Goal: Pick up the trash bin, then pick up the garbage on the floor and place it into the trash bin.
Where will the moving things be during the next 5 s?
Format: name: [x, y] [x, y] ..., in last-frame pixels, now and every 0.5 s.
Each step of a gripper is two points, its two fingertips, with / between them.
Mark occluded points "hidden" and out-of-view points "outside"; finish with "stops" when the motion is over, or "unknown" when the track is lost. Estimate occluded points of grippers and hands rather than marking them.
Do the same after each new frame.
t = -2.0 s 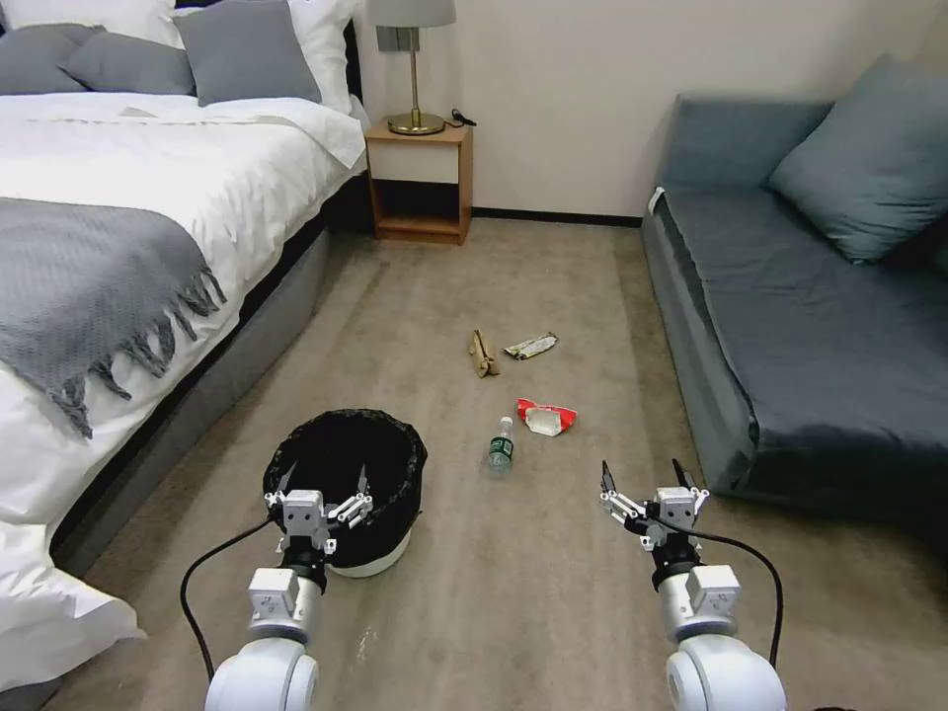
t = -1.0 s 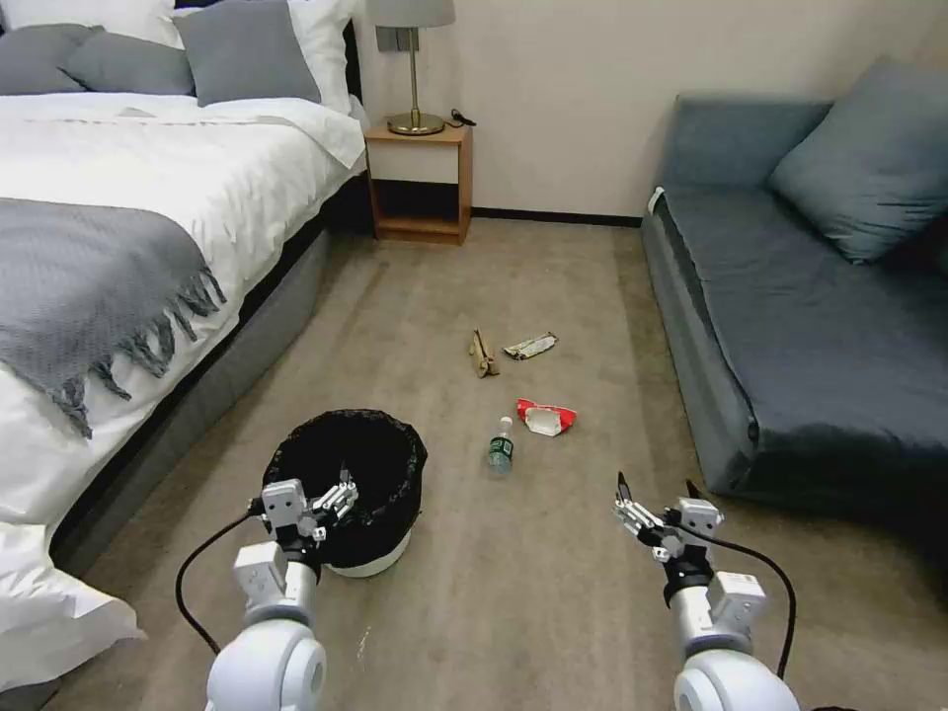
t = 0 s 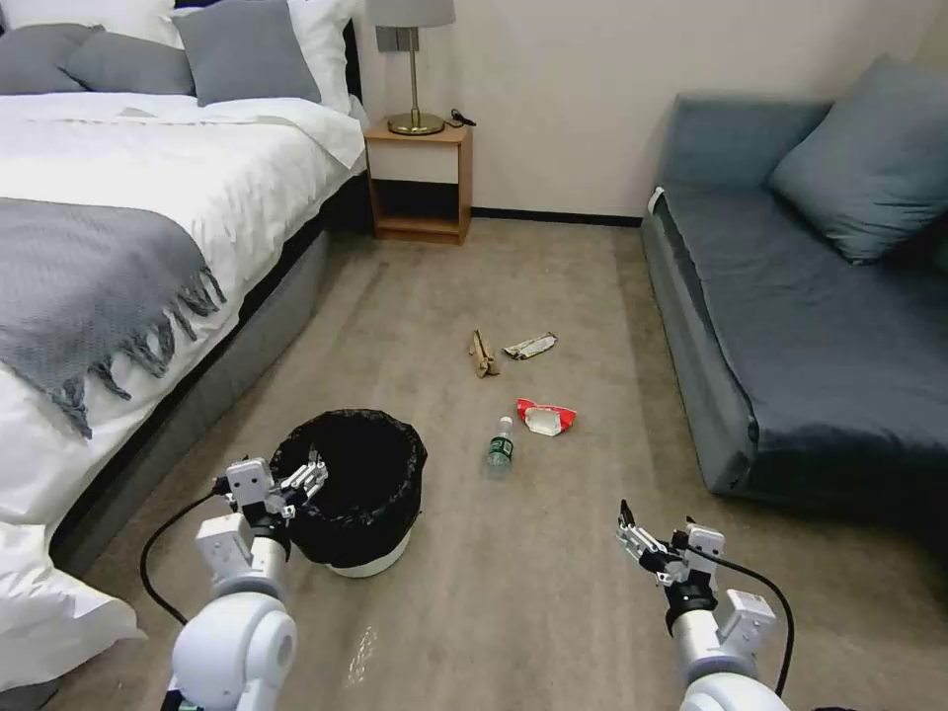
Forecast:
trash bin with black liner: [347, 490] [347, 490] [347, 490] [347, 490] [347, 490] [336, 491] [326, 491] [316, 491] [306, 492] [296, 492] [286, 492]
robot's left gripper: [249, 465]/[314, 449] [204, 459]/[270, 438] [202, 451]/[264, 430] [234, 464]/[291, 446] [240, 483]/[295, 466] [251, 493]/[305, 478] [260, 498]/[302, 485] [273, 487]/[287, 484] [258, 485]/[262, 484] [231, 471]/[235, 471] [187, 460]/[192, 460]
robot's right gripper: [690, 523]/[624, 506] [694, 528]/[627, 512] [690, 522]/[624, 506] [695, 530]/[630, 512] [681, 526]/[617, 508] [677, 527]/[612, 510] [665, 523]/[603, 507] [665, 525]/[603, 509] [666, 529]/[605, 512] [663, 528]/[603, 509] [662, 519]/[604, 498]

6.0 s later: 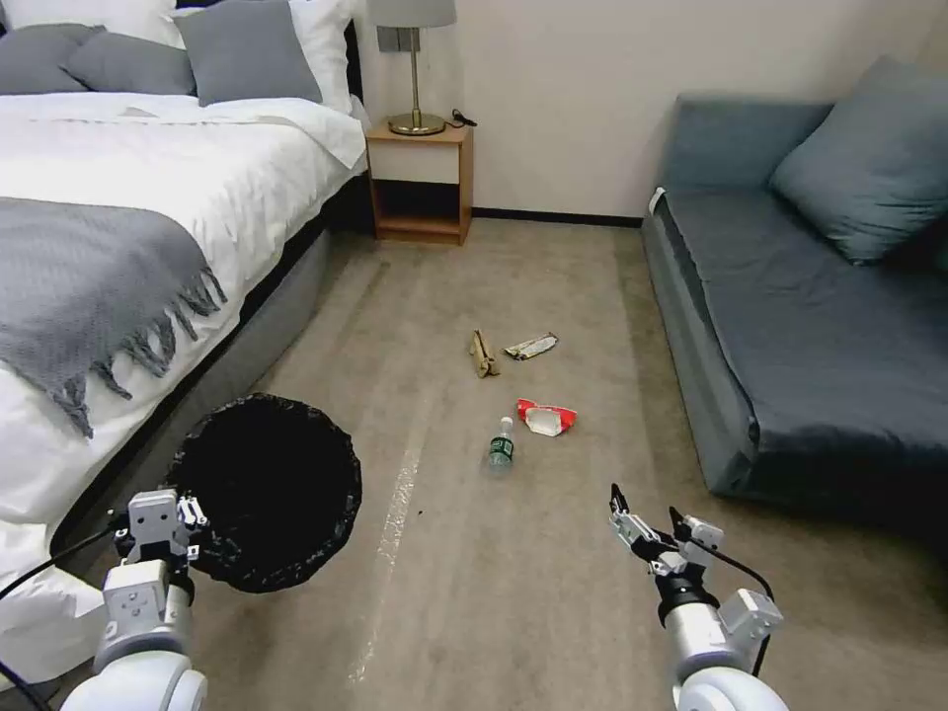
trash bin with black liner: [265, 493] [267, 499] [275, 502] [278, 501] stops
plastic bottle with green label: [501, 447] [501, 450] [502, 464] [502, 472] [504, 485] [504, 501] [504, 520] [506, 542] [507, 565] [508, 590] [510, 607]
red and white wrapper: [547, 416] [547, 419] [548, 430] [549, 438] [551, 449] [551, 463] [554, 480] [557, 497] [560, 516] [563, 536] [566, 550]
robot's left gripper: [175, 479]/[179, 479] [178, 486]/[183, 486] [190, 488]/[195, 488] [193, 487]/[197, 487] [193, 490]/[197, 490] [195, 489]/[200, 489] stops
robot's right gripper: [671, 512]/[615, 490] [672, 513]/[616, 491] [671, 513]/[615, 491] [672, 516]/[616, 494] [673, 523]/[616, 501] [674, 524]/[617, 502] [673, 528]/[617, 506] [673, 531]/[616, 509] [670, 535]/[613, 513] [667, 541]/[610, 520] [659, 535]/[601, 521]

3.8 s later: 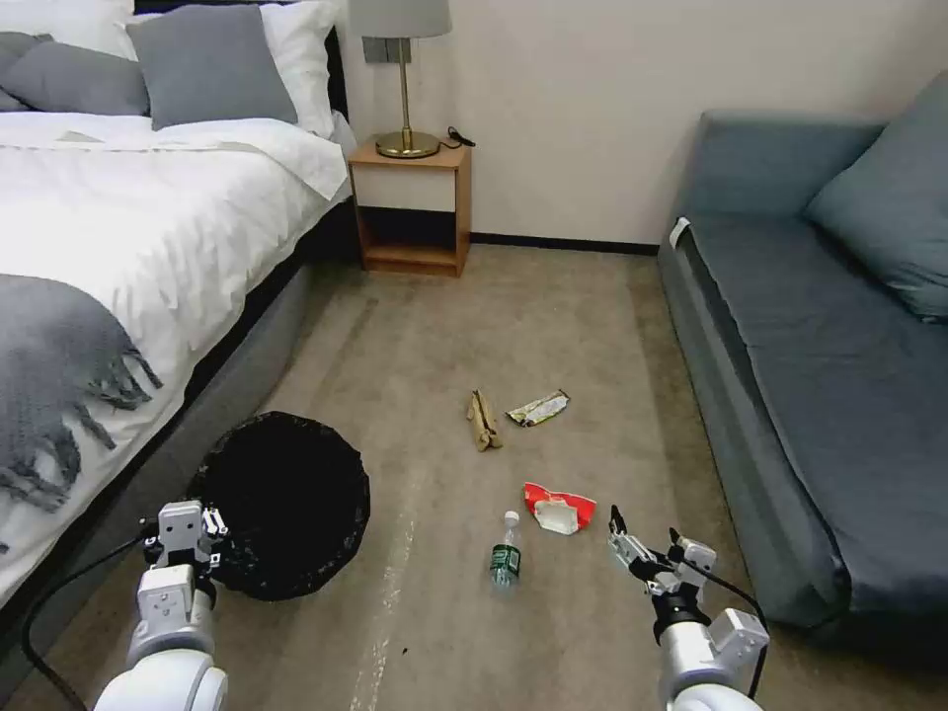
trash bin with black liner: [280, 505] [281, 506] [282, 507] [278, 506] [291, 499] [287, 495] [267, 502] [259, 508] [264, 511] [267, 512] [273, 512]
plastic bottle with green label: [507, 555] [508, 580] [509, 600] [510, 607] [510, 607] [510, 607] [510, 607] [510, 607] [512, 606] [514, 597] [514, 568]
red and white wrapper: [558, 508] [562, 528] [565, 544] stops
robot's left gripper: [197, 492]/[202, 491] [199, 492]/[203, 492] [203, 492]/[207, 492] [195, 494]/[199, 494] [213, 481]/[217, 481] [213, 476]/[217, 476] [187, 488]/[191, 487] [175, 493]/[179, 493] [184, 498]/[188, 497] stops
robot's right gripper: [671, 533]/[615, 511] [668, 538]/[611, 517] [665, 537]/[607, 520] [650, 530]/[592, 519] [637, 511]/[582, 508] [598, 527]/[548, 534] [559, 562]/[513, 576] [528, 575]/[483, 591] [531, 594]/[490, 615] [522, 595]/[503, 605] [521, 577]/[511, 582]

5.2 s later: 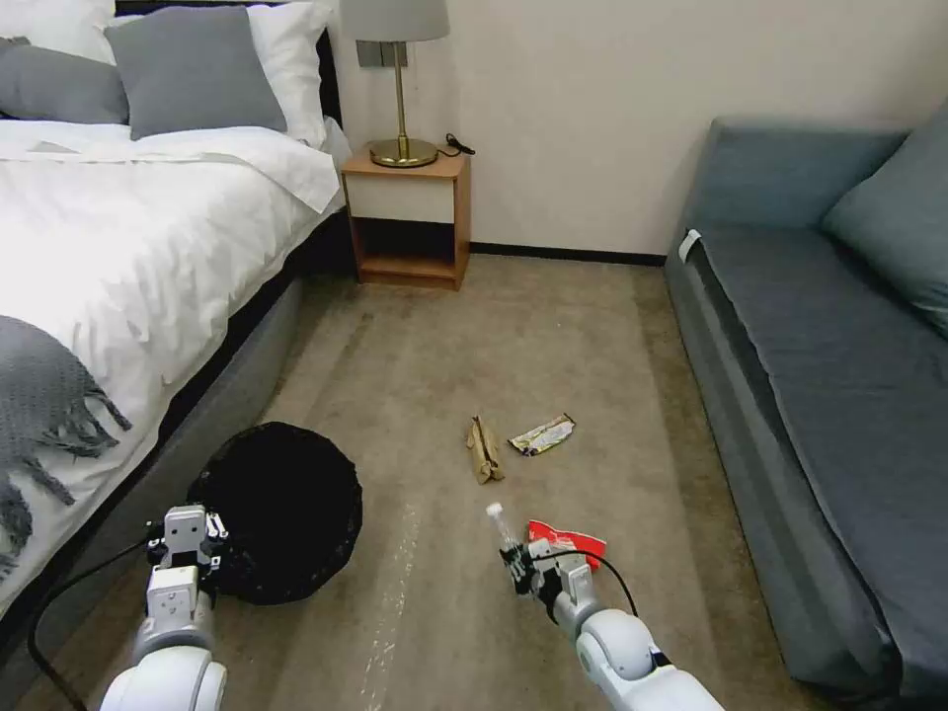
trash bin with black liner: [275, 512] [290, 508] [313, 504] [325, 504] [337, 504] [339, 506] [335, 508] [325, 509] [331, 512] [338, 514] [338, 517]
plastic bottle with green label: [512, 553] [478, 475] [416, 426] [394, 459] [372, 493] [372, 496] [342, 527] [328, 534] [332, 537] stops
robot's left gripper: [198, 496]/[202, 496] [213, 493]/[217, 493] [242, 485]/[246, 484] [263, 480]/[266, 480] [267, 483]/[270, 483] [270, 485]/[274, 485] [269, 489]/[273, 489] [254, 490]/[257, 490] [259, 490]/[263, 490] [271, 491]/[275, 491] [269, 497]/[272, 496]
robot's right gripper: [514, 550]/[504, 554] [480, 464]/[470, 467] [402, 421]/[391, 425] [354, 465]/[343, 471] [362, 497]/[351, 503] [388, 491]/[359, 507] [409, 487]/[362, 512] [458, 480]/[413, 503] [555, 509]/[512, 532] [593, 534]/[552, 557] [598, 546]/[558, 569]

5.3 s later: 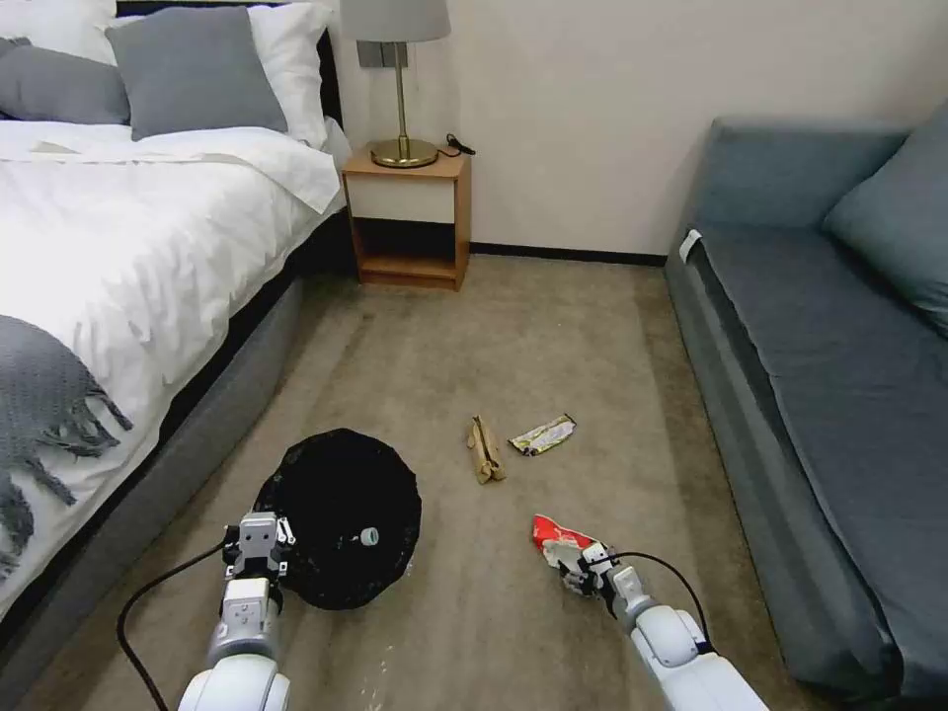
red and white wrapper: [567, 547] [577, 539] [582, 529] [563, 494] [521, 457] [457, 455] [398, 473] [378, 488] [357, 514] [334, 535] [334, 536]
robot's right gripper: [596, 549]/[562, 568] [589, 554]/[579, 560] [587, 549]/[587, 549] [568, 508]/[568, 508] [531, 467]/[531, 467] [444, 473]/[444, 473] [393, 498]/[393, 498] [375, 508]/[375, 508] [394, 520]/[372, 529] [430, 496]/[381, 517] [523, 427]/[473, 439]

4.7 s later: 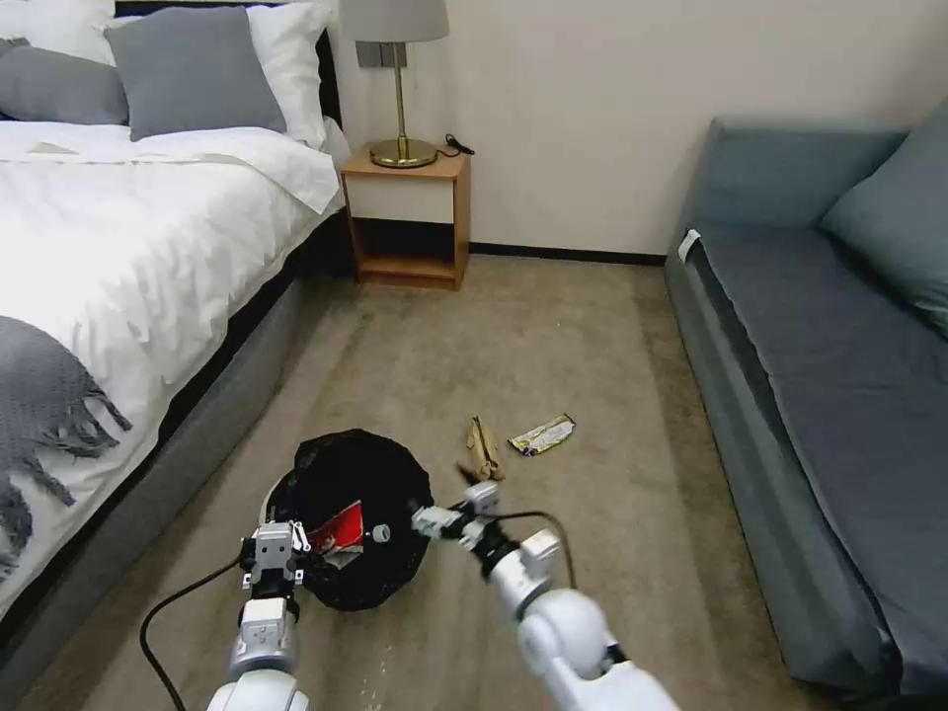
robot's right gripper: [454, 472]/[402, 493] [564, 427]/[515, 435] [604, 476]/[557, 477] [611, 487]/[564, 487] [611, 489]/[563, 489] [612, 491]/[565, 491] [613, 493]/[566, 493] [612, 496]/[565, 496] [611, 500]/[564, 501] stops

